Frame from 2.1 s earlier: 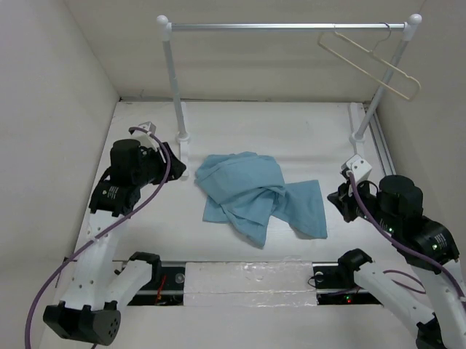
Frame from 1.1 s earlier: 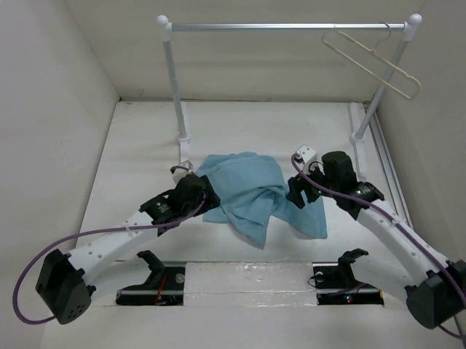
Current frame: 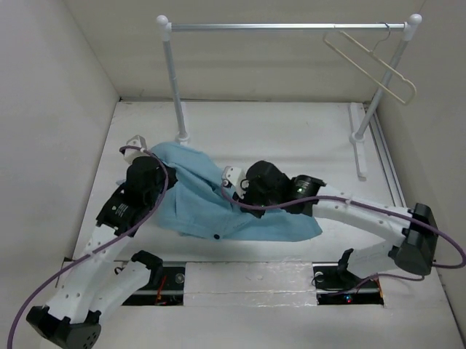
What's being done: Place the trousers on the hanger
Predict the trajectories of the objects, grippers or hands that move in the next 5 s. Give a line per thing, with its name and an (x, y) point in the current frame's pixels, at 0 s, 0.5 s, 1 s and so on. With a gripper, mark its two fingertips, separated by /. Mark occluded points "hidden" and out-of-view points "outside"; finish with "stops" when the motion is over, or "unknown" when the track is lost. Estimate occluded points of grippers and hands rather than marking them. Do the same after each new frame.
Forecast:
blue trousers: (211, 202) (251, 182) (291, 185) (289, 180) (281, 173) (254, 163) (251, 200) stops
robot's left gripper: (171, 170)/(173, 168) (200, 158)/(202, 157) (209, 193)/(219, 188) (241, 222)/(259, 221) (220, 169)/(222, 169) (180, 202)/(195, 196) (190, 184)/(214, 175) (164, 197)/(183, 182) (172, 195)/(173, 193) (153, 168)/(166, 157) (148, 191)/(166, 176)
robot's right gripper: (244, 207)/(244, 207) (292, 116)/(292, 116) (322, 128)/(322, 128) (323, 122)/(323, 122) (330, 119)/(330, 119) (350, 148)/(350, 148) (317, 172)/(317, 172) (267, 217)/(275, 205) (267, 194)/(267, 194) (263, 201)/(268, 192) (248, 193)/(257, 181)

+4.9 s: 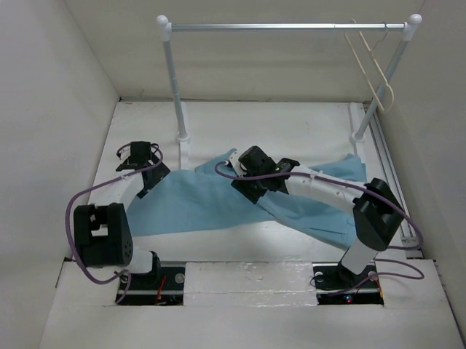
blue trousers: (251, 200) (251, 199) (251, 193) (252, 207) (254, 212) (253, 211) (249, 210) (245, 210) stops
robot's left gripper: (147, 190)/(164, 175) (154, 186)/(163, 178) (154, 168)/(156, 167) (132, 164)/(146, 150) (163, 187)/(179, 178) (174, 179)/(175, 178) (119, 157)/(120, 155) (117, 190)/(127, 174) (196, 179)/(220, 174) (195, 189)/(216, 176) (198, 193)/(213, 179)
robot's right gripper: (249, 196)/(258, 184) (249, 186)/(250, 185) (255, 175)/(255, 175) (267, 268)/(267, 265) (259, 262)/(261, 248) (246, 236)/(251, 221) (263, 211)/(271, 198) (280, 205)/(282, 202) (286, 204)/(297, 192) (290, 208)/(303, 195) (290, 212)/(302, 200)

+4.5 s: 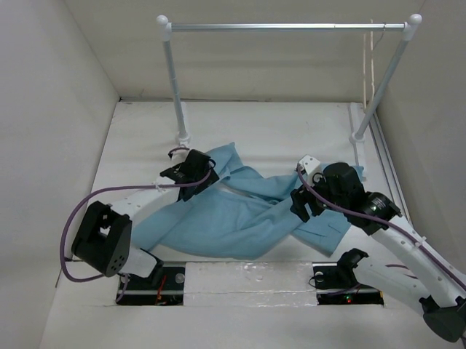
blue trousers: (244, 209) (244, 208) (244, 206) (244, 205) (245, 204) (254, 199) (257, 196) (259, 195) (259, 194) (260, 194) (256, 196)
cream clothes hanger: (368, 66) (368, 66) (368, 66) (368, 66) (366, 66) (368, 66) (368, 66) (360, 65) (362, 64) (359, 66) (355, 65)
robot's left gripper: (193, 191)/(213, 178) (200, 192)/(212, 180) (156, 125)/(158, 123) (128, 127)/(130, 125) (120, 126)/(122, 124) (104, 131)/(106, 129) (114, 134)/(133, 121) (126, 165)/(139, 151) (144, 169)/(152, 157) (145, 152)/(147, 151) (116, 128)/(117, 126)
robot's right gripper: (290, 208)/(303, 195) (290, 212)/(302, 200) (316, 190)/(327, 187) (353, 182)/(370, 189) (354, 183)/(355, 183) (386, 159)/(386, 159) (368, 141)/(383, 145) (289, 204)/(296, 198) (269, 237)/(277, 224) (269, 243)/(269, 243) (274, 251)/(274, 251)

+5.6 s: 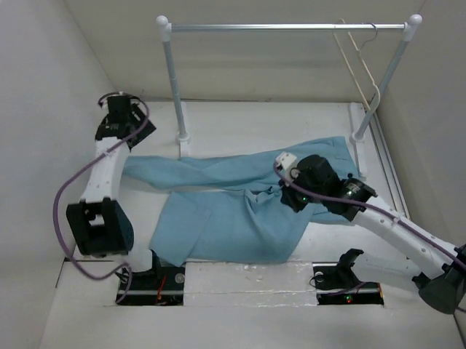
blue trousers: (249, 199) (248, 199) (248, 199) (258, 199) (263, 206) stops
robot's left gripper: (136, 142)/(151, 131) (243, 209)/(262, 214) (265, 234)/(276, 240) (256, 230)/(258, 231) (239, 229)/(258, 238) (184, 169)/(187, 168) (140, 180)/(148, 168) (136, 184)/(139, 175) (129, 158)/(130, 156) (119, 171)/(131, 156) (117, 167)/(130, 155)
robot's right gripper: (282, 201)/(282, 201) (358, 191)/(374, 197) (346, 212)/(358, 219) (378, 191)/(378, 191) (401, 210)/(411, 216) (325, 178)/(325, 178) (259, 212)/(259, 212) (262, 208)/(264, 204) (269, 205)/(271, 202) (273, 202)/(277, 197) (271, 203)/(271, 203)

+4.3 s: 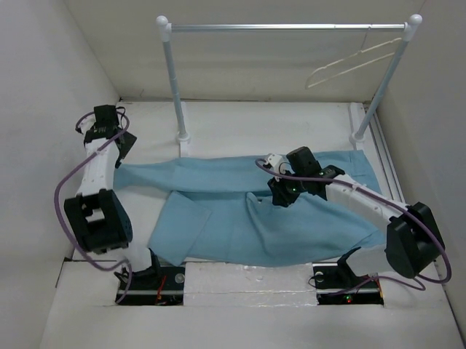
robot's left gripper: (120, 162)/(130, 147) (114, 166)/(127, 152) (125, 162)/(127, 160) (120, 161)/(121, 160) (117, 165)/(123, 157) (124, 171)/(130, 163) (125, 171)/(126, 170) (113, 151)/(114, 150) (114, 122)/(115, 120) (116, 154)/(132, 141) (136, 176)/(149, 163)
robot's right gripper: (273, 203)/(276, 199) (275, 199)/(275, 199) (266, 208)/(266, 208) (270, 198)/(270, 198) (268, 199)/(268, 199) (268, 207)/(268, 207) (272, 205)/(272, 205) (273, 202)/(273, 202) (274, 198)/(274, 198) (284, 185)/(284, 185) (323, 161)/(335, 164)

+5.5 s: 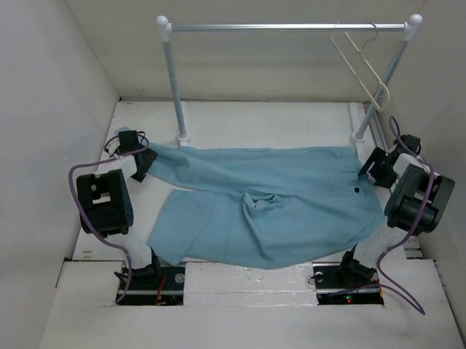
blue trousers: (262, 202) (262, 202) (264, 198) (263, 195) (260, 195) (258, 196) stops
robot's left gripper: (144, 174)/(153, 159) (137, 169)/(144, 156) (134, 168)/(138, 159) (130, 167)/(135, 159) (119, 171)/(121, 169) (171, 166)/(173, 165) (201, 217)/(214, 217) (200, 215)/(202, 215) (135, 167)/(136, 166) (104, 207)/(112, 190) (162, 183)/(168, 180)
robot's right gripper: (360, 173)/(374, 183) (365, 174)/(367, 175) (384, 165)/(384, 165) (376, 158)/(386, 165) (262, 182)/(262, 182) (239, 201)/(239, 201) (279, 188)/(280, 187) (284, 193)/(286, 192) (283, 195)/(284, 194) (282, 196)/(284, 194) (281, 197)/(281, 197)

